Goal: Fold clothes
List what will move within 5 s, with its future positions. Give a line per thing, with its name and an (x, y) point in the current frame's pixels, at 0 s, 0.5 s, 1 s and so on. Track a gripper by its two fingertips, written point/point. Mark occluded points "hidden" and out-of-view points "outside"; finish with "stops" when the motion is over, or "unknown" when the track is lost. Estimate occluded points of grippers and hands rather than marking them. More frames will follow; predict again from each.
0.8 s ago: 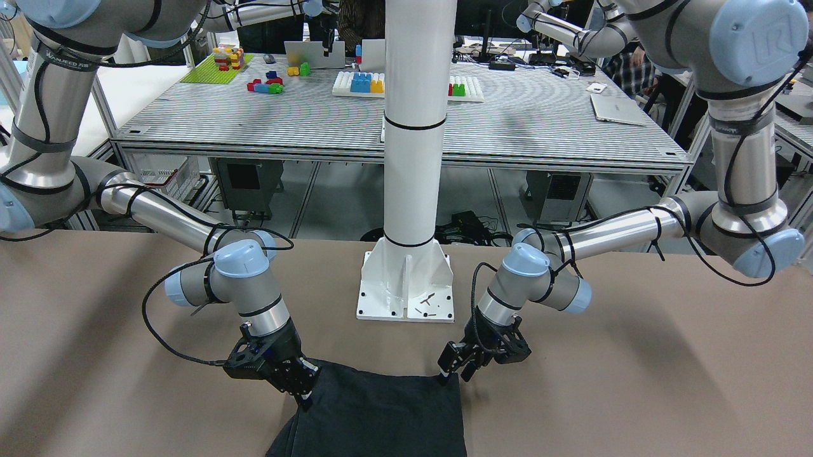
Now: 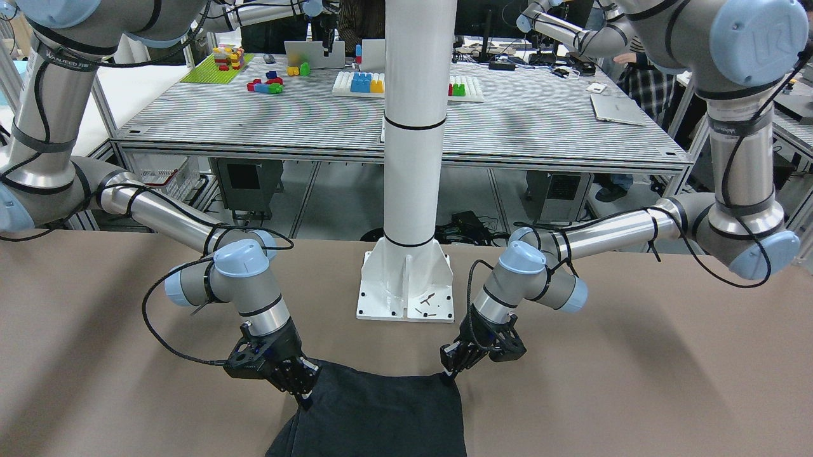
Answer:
black garment: (375, 419) (368, 412) (370, 407) (372, 402) (362, 420) (357, 438) (361, 442) stops
left gripper: (302, 408)/(309, 405) (298, 401)/(305, 398) (297, 387)/(303, 384) (295, 373)/(302, 369) (284, 403)/(291, 400) (276, 432)/(283, 428) outside outside (315, 456)/(348, 454) outside outside
right gripper: (448, 376)/(453, 377) (444, 357)/(449, 358) (450, 359)/(456, 361) (456, 362)/(463, 363) (461, 414)/(468, 415) (462, 454)/(471, 456) outside outside outside outside outside

